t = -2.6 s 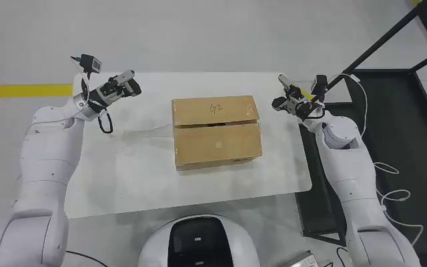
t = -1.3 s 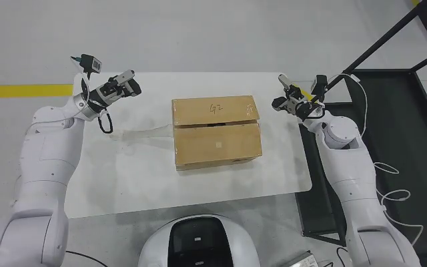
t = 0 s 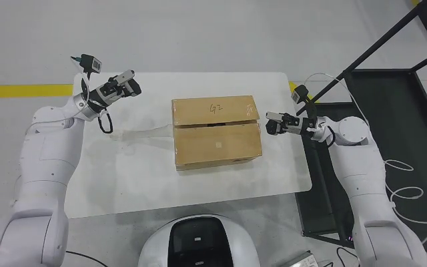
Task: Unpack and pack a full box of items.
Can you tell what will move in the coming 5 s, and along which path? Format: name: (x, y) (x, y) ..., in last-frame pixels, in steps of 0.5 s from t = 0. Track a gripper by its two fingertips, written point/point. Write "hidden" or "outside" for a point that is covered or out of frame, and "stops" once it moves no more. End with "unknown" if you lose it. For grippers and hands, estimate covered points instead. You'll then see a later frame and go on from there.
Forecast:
cardboard box: (217, 132) (217, 132) (217, 132) (215, 136) (213, 141) (211, 143) (211, 143) stops
robot's left gripper: (141, 83)/(131, 72) (141, 83)/(131, 72) (141, 83)/(131, 72) (141, 83)/(131, 72) (141, 83)/(131, 72) (141, 83)/(131, 72) (141, 83)/(131, 72) (141, 83)/(131, 72) (141, 83)/(131, 72) (141, 83)/(131, 72) (156, 103)/(138, 88)
robot's right gripper: (268, 114)/(265, 125) (268, 114)/(265, 125) (258, 120)/(258, 129) (255, 130)/(252, 136) (255, 152)/(249, 154) (237, 172)/(242, 171) (235, 153)/(243, 155) (244, 157)/(248, 161) (235, 157)/(244, 164) (249, 158)/(249, 164) (278, 130)/(263, 141)

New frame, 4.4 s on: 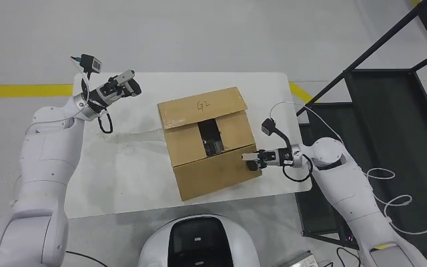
robot's left gripper: (141, 83)/(131, 72) (152, 94)/(135, 80) (162, 124)/(146, 108) (169, 134)/(149, 114) (173, 138)/(155, 115) (180, 116)/(157, 87) (180, 146)/(166, 118) (181, 132)/(155, 108) (167, 138)/(144, 117) (169, 133)/(146, 110) (172, 97)/(140, 69)
robot's right gripper: (243, 156)/(246, 163) (274, 136)/(261, 146) (279, 129)/(263, 141) stops

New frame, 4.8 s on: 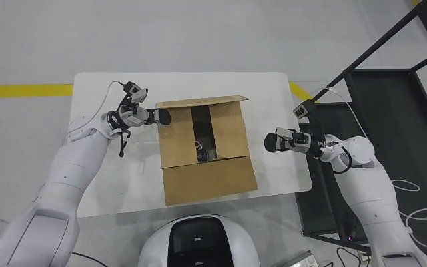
cardboard box: (205, 144) (204, 137) stops
robot's left gripper: (172, 115)/(144, 89) (170, 81)/(145, 54) (170, 81)/(146, 54) (170, 81)/(146, 54) (174, 75)/(154, 51) (164, 74)/(156, 49) (161, 86)/(167, 65) (159, 88)/(168, 70) (131, 50)/(123, 36) (137, 90)/(122, 76) (135, 97)/(120, 82)
robot's right gripper: (279, 129)/(263, 141) (279, 129)/(263, 141) (279, 129)/(263, 141) (279, 129)/(263, 141) (279, 129)/(263, 141) (279, 129)/(263, 141) (279, 129)/(263, 141) (279, 129)/(263, 141) (263, 124)/(254, 134) (239, 132)/(238, 142) (239, 132)/(237, 142)

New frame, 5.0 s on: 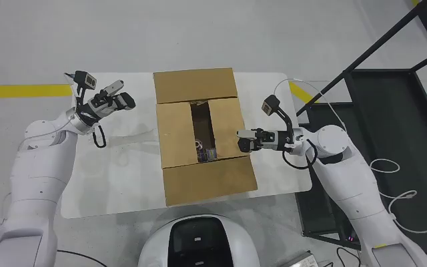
cardboard box: (204, 136) (204, 136) (204, 136) (204, 136) (204, 136) (204, 136) (203, 136) (203, 136) (206, 136) (210, 135) (214, 135)
spray can with red cap: (196, 157) (196, 157) (196, 157) (196, 157) (196, 157) (196, 157) (196, 157) (196, 157) (198, 157) (202, 157) (207, 157)
silver metal flange: (196, 146) (196, 146) hidden hidden hidden hidden hidden (196, 146) (197, 145) (202, 145) (206, 146)
robot's left gripper: (135, 97)/(120, 82) (133, 117)/(128, 107) (153, 120)/(143, 109) (149, 102)/(137, 94) (148, 95)/(134, 88) (136, 69)/(110, 68) (144, 92)/(120, 86) (136, 110)/(129, 98) (157, 116)/(147, 101) (168, 108)/(159, 93) (180, 93)/(168, 81)
robot's right gripper: (239, 132)/(237, 142) (192, 133)/(206, 140) (192, 131)/(207, 140) (181, 143)/(200, 149) (176, 141)/(190, 149) (162, 130)/(166, 142) (139, 149)/(150, 159) (187, 117)/(187, 133) (214, 117)/(214, 132) (230, 115)/(227, 130) (252, 115)/(243, 130)

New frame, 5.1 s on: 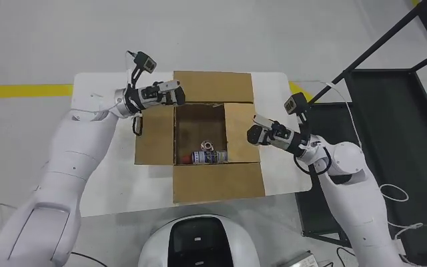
robot's left gripper: (188, 95)/(177, 83) (207, 104)/(202, 92) (215, 112)/(218, 100) (221, 124)/(233, 116) (224, 122)/(236, 114) (225, 125)/(241, 119) (249, 120)/(257, 114) (260, 122)/(269, 116) (246, 115)/(251, 115) (202, 106)/(206, 109) (162, 107)/(163, 110)
robot's right gripper: (257, 116)/(247, 131) (259, 118)/(249, 133) (266, 116)/(253, 134) (267, 125)/(255, 144) (262, 129)/(252, 148) (257, 132)/(249, 152) (248, 153)/(241, 170) (261, 142)/(249, 158) (302, 116)/(275, 137) (290, 117)/(276, 138) (275, 109)/(260, 130)

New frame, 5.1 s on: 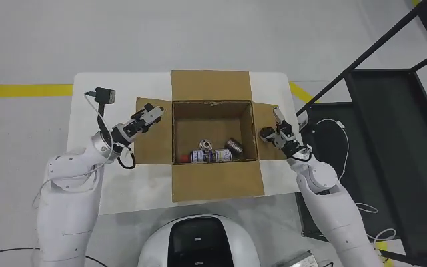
robot's left gripper: (160, 109)/(161, 111) (160, 109)/(161, 111) (144, 106)/(142, 106) (130, 106)/(126, 106) stops
robot's right gripper: (277, 107)/(262, 128) (231, 129)/(246, 123) (223, 134)/(242, 127) (211, 144)/(234, 121) (210, 144)/(232, 122) (211, 147)/(233, 124) (219, 142)/(235, 128) (221, 149)/(240, 131) (223, 152)/(239, 134) (226, 151)/(234, 142) (219, 141)/(225, 136)

